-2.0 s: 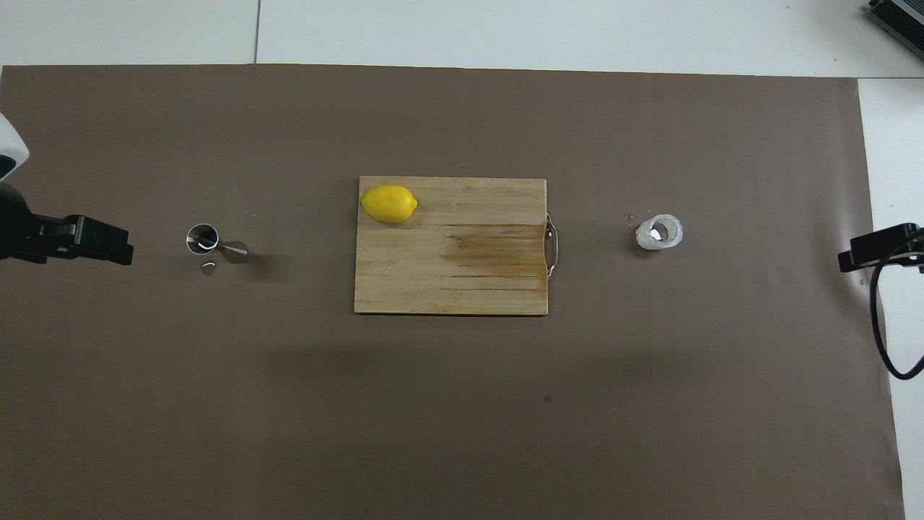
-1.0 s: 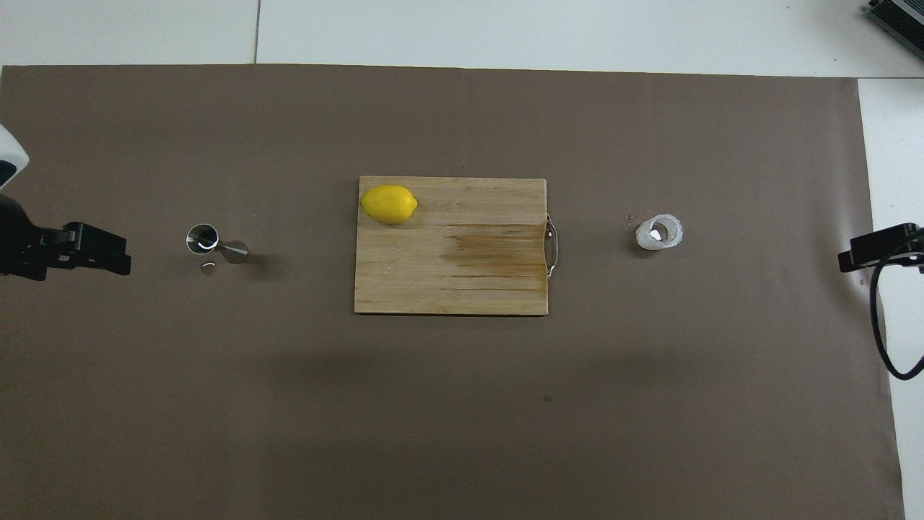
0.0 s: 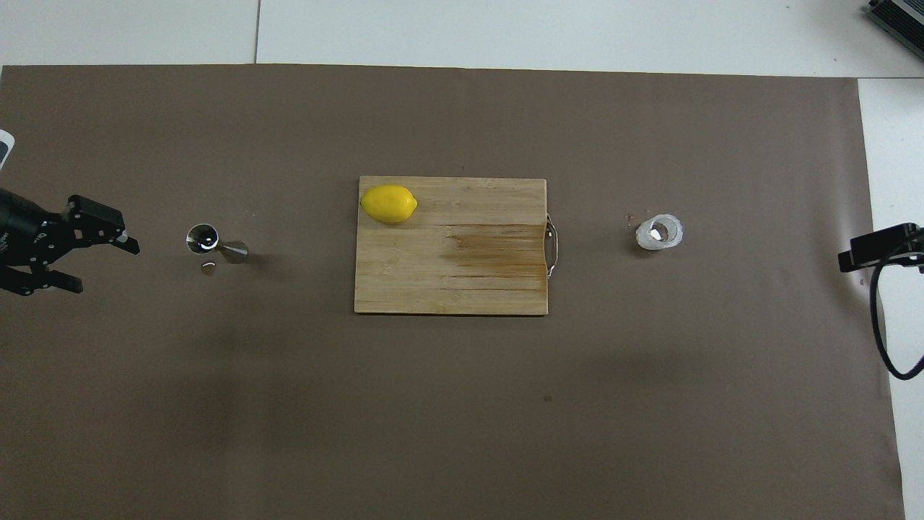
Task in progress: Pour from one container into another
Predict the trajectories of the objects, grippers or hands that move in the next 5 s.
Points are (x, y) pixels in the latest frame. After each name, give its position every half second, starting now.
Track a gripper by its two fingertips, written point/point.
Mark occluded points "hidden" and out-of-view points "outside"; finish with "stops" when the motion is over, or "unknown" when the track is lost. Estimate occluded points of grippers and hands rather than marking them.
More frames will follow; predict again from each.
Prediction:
robot's left gripper: (134, 239)/(86, 282) (142, 215)/(122, 272) (158, 205)/(163, 260) (165, 207)/(174, 261) (172, 211)/(185, 263) (184, 212)/(199, 263) (194, 214)/(206, 267) (201, 214)/(211, 268) (204, 217)/(215, 271) stops

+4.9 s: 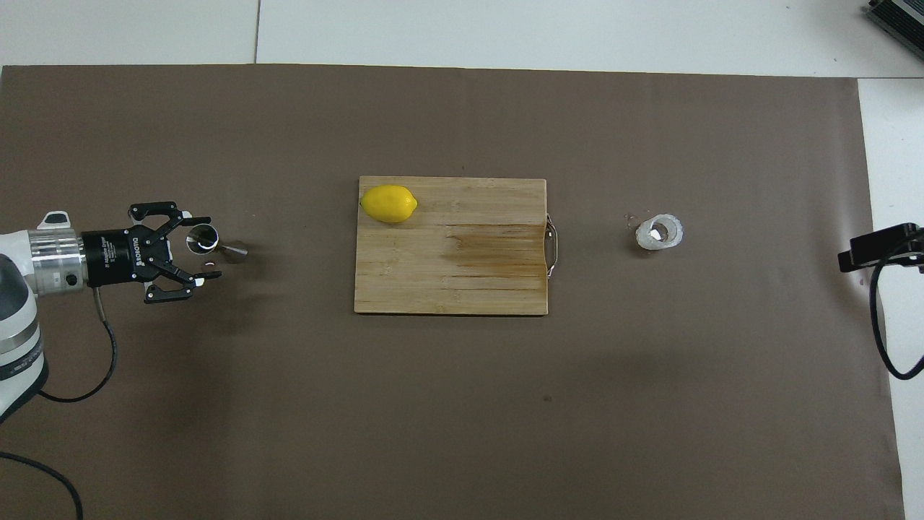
steel jigger: (215, 243) (216, 244) (218, 246) (218, 247) (218, 247) (217, 247) (215, 246) (213, 239) (216, 223) (283, 212) (350, 217)
robot's left gripper: (205, 220)/(215, 270) (207, 222)/(217, 265) (210, 226)/(218, 260) (213, 230)/(219, 255) (213, 230)/(219, 255) (212, 230)/(217, 255) (210, 230)/(215, 255) (207, 226)/(213, 251) (204, 211)/(212, 237) (266, 189)/(275, 217) (349, 197)/(356, 226)

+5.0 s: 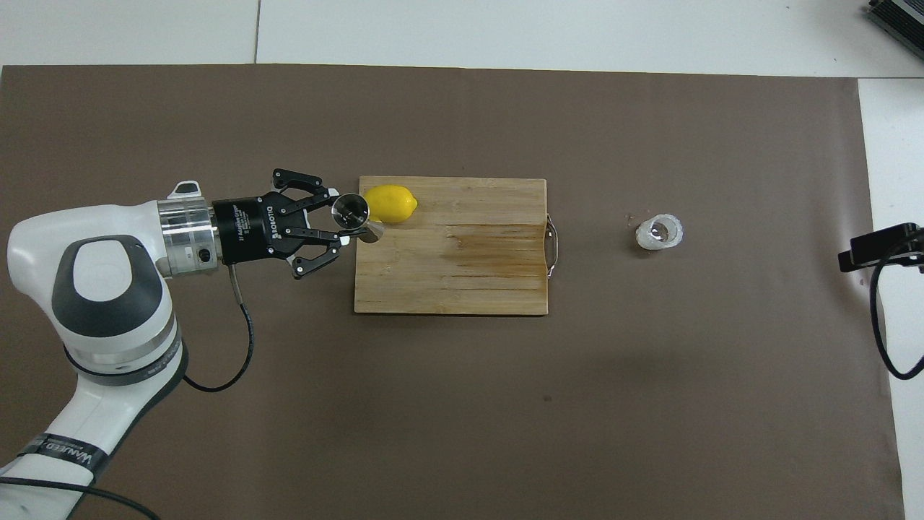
steel jigger: (357, 218) (363, 220) (481, 236) (500, 240) (502, 242) (500, 246) (498, 246) (493, 249) stops
robot's left gripper: (358, 199)/(365, 227) (436, 202)/(449, 228) (475, 223)/(488, 246) (498, 229)/(511, 251) (495, 232)/(508, 254) (494, 232)/(506, 253) (490, 230)/(503, 251) (478, 221)/(502, 263) (489, 225)/(514, 274) (500, 220)/(526, 276) (492, 203)/(516, 263)

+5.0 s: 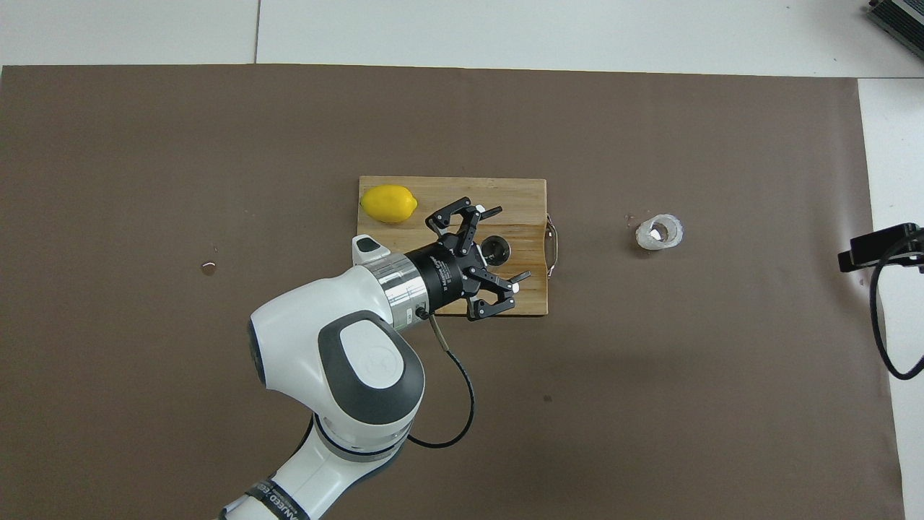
small clear cup: (658, 233) (658, 233) (658, 233) (658, 233) (658, 233) (658, 233) (658, 233) (658, 233) (658, 232) (643, 222) (605, 214)
robot's left gripper: (493, 203)/(517, 263) (464, 201)/(461, 265) (391, 198)/(365, 257) (328, 189)/(288, 240) (257, 201)/(195, 227) (167, 231)/(87, 232) (143, 254)/(56, 251) (136, 240)/(52, 243) (143, 236)/(60, 239) (138, 236)/(55, 239) (135, 236)/(52, 240)
robot's right gripper: (918, 267)/(845, 266) outside/(857, 281) (894, 250)/(835, 277) (820, 212)/(788, 251) (735, 199)/(717, 244) (682, 217)/(674, 263) (663, 214)/(654, 260) (653, 214)/(645, 260) (644, 222)/(640, 246) (618, 207)/(614, 233) (594, 207)/(588, 234)

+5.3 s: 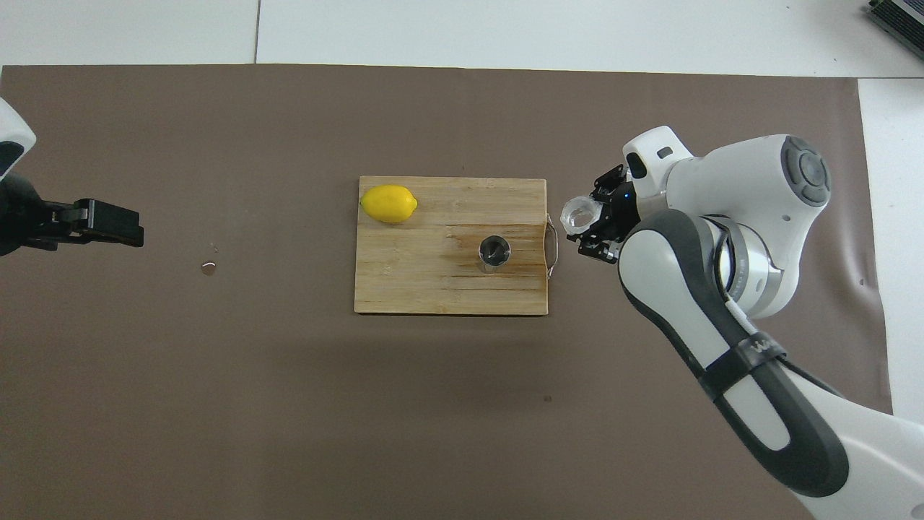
small clear cup: (580, 217) (550, 221) (524, 238) hidden hidden hidden hidden hidden hidden hidden (523, 237)
robot's right gripper: (577, 210)/(570, 238) (554, 214)/(547, 243) (543, 227)/(537, 257) (541, 227)/(536, 258) (532, 231)/(528, 262) (530, 231)/(527, 262) (530, 231)/(527, 262) (527, 229)/(524, 260) (526, 223)/(520, 254) (528, 227)/(519, 257) (567, 206)/(557, 236)

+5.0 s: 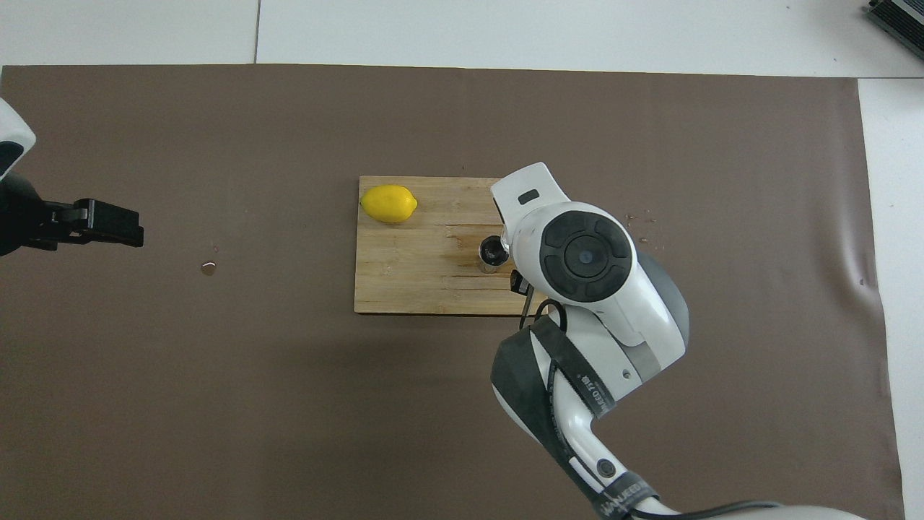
small clear cup: (518, 238) (624, 215) (664, 217) (653, 225) stops
robot's right gripper: (565, 207)/(554, 237) (629, 210)/(622, 238) (654, 209)/(647, 236) (643, 216)/(637, 242) (642, 211)/(633, 245) (655, 209)/(644, 258) (707, 224)/(687, 272) (749, 252)/(709, 289) (799, 271)/(741, 297) (853, 285)/(787, 298) (865, 292)/(790, 297)

